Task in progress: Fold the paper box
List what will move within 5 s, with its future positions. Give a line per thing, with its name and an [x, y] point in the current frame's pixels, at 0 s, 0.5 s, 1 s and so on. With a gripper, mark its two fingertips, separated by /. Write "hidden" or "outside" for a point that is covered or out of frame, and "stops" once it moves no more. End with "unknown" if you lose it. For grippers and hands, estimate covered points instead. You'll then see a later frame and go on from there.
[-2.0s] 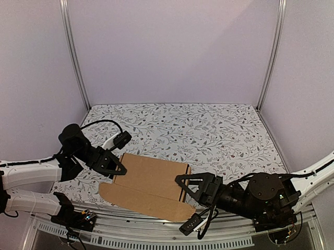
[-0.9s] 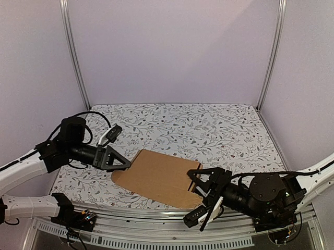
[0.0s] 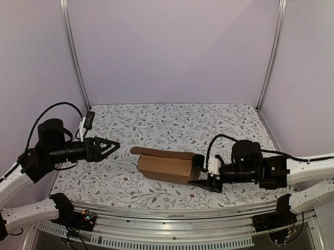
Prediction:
brown cardboard box: [168, 166] [162, 172] [162, 172] [162, 172] [162, 173] [162, 176] [162, 176] [160, 176] stops
robot's left gripper: [111, 145]/[120, 145] [119, 152]/[128, 152] [127, 157]/[132, 157] [131, 161]/[132, 161] [134, 162]/[134, 162] [137, 166]/[137, 166] [137, 168]/[137, 168] [138, 170]/[138, 170] [137, 170]/[138, 170] [134, 170]/[134, 170] [132, 170]/[133, 170]
robot's right gripper: [188, 182]/[191, 168] [186, 186]/[186, 175] [185, 187]/[185, 175] [185, 186]/[185, 175] [182, 187]/[183, 176] [179, 189]/[181, 178] stops

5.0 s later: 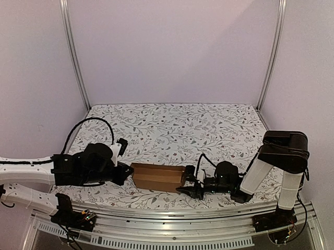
brown cardboard box: [158, 178] [160, 178] [161, 179] [163, 178] [165, 179] [169, 179] [171, 179] stops
robot's left gripper: [132, 170]/[132, 170] [135, 171]/[135, 171] [137, 171]/[137, 171] [139, 174]/[139, 174] [142, 174]/[142, 174] [145, 173]/[145, 173] [147, 173]/[147, 174] stops
robot's right gripper: [177, 187]/[180, 177] [178, 188]/[181, 178] [178, 187]/[182, 178] [179, 185]/[186, 172] [182, 182]/[192, 165] [198, 170]/[211, 153] [206, 170]/[212, 160] [202, 177]/[206, 169] [202, 174]/[203, 172] [201, 172]/[201, 172] [195, 175]/[195, 175]

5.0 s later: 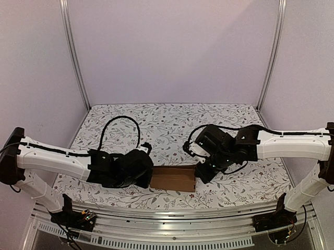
brown cardboard box: [173, 179] [174, 178] [177, 178] [179, 178] [181, 179] [181, 179] [181, 179] [182, 179] [183, 181] [185, 184] [185, 184]
robot's left gripper: [148, 174]/[148, 174] [150, 174]/[150, 174] [153, 173]/[153, 173] [155, 173]/[155, 173] [156, 173]/[156, 173] [156, 173]/[156, 173] [156, 173]/[157, 173] stops
robot's right gripper: [195, 176]/[195, 176] [196, 176]/[196, 176] [200, 175]/[200, 175] [201, 176]/[201, 176] [203, 177]/[203, 177] [201, 179]/[204, 178] [203, 171]/[210, 168] [205, 162]/[210, 161] [202, 168]/[203, 167] [205, 175]/[205, 175] [206, 161]/[207, 160]

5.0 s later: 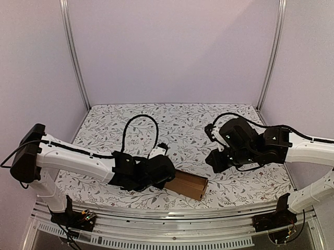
robot's left gripper: [159, 173]/[159, 173] [160, 173]/[160, 173] [160, 173]/[161, 173] [161, 173]/[161, 173] [161, 173]/[161, 173] [159, 173]/[161, 173] [153, 172]/[163, 175] [149, 178]/[162, 185] [147, 184]/[161, 193] [159, 173]/[159, 173] [166, 185]/[167, 185]
robot's right gripper: [206, 161]/[207, 161] [202, 181]/[202, 180] [202, 172]/[202, 172] [198, 181]/[198, 181] [196, 182]/[196, 181] [192, 178]/[192, 178] [192, 179]/[192, 179] [191, 177]/[191, 177] stops

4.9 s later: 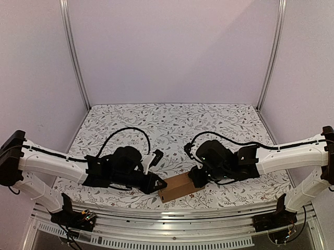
brown cardboard box: [182, 187] [183, 187] [184, 186] [185, 185] [184, 185] [183, 186] [183, 186] [182, 186] [178, 185] [176, 184] [175, 183]
robot's left gripper: [166, 185]/[166, 185] [168, 185]/[168, 185] [170, 185]/[170, 185] [169, 185]/[170, 185] [170, 186]/[170, 186] [165, 184]/[165, 184] [161, 167]/[161, 167] [163, 174]/[164, 174] [167, 177]/[167, 177] [165, 178]/[165, 178] [164, 179]/[165, 179]
robot's right gripper: [189, 176]/[189, 176] [189, 176]/[189, 176] [203, 168]/[203, 168] [207, 164]/[207, 164] [205, 171]/[205, 171] [207, 169]/[207, 169] [203, 176]/[203, 176] [202, 187]/[202, 187] [190, 176]/[191, 175] [181, 169]/[181, 169] [186, 182]/[186, 182]

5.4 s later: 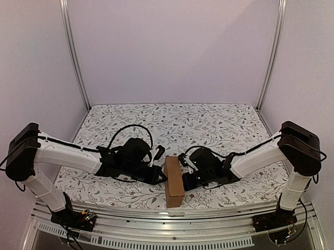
brown cardboard box: [174, 182] [167, 176] [167, 175] [174, 175] [177, 175] [177, 175] [177, 175] [177, 175] [179, 175] [182, 176] [185, 176]
robot's left gripper: [166, 179]/[166, 179] [158, 177]/[158, 177] [158, 176]/[159, 176] [169, 169]/[169, 169] [172, 170]/[172, 170] [165, 167]/[165, 167] [158, 173]/[158, 173] [156, 172]/[156, 172] [156, 172]/[156, 172] [158, 170]/[158, 170] [161, 178]/[162, 178]
robot's right gripper: [178, 184]/[178, 184] [167, 176]/[167, 176] [169, 172]/[169, 172] [185, 169]/[185, 169] [200, 170]/[200, 170] [198, 161]/[198, 161] [184, 163]/[184, 163] [182, 168]/[182, 168] [185, 167]/[185, 167] [202, 174]/[202, 174] [201, 175]/[201, 175]

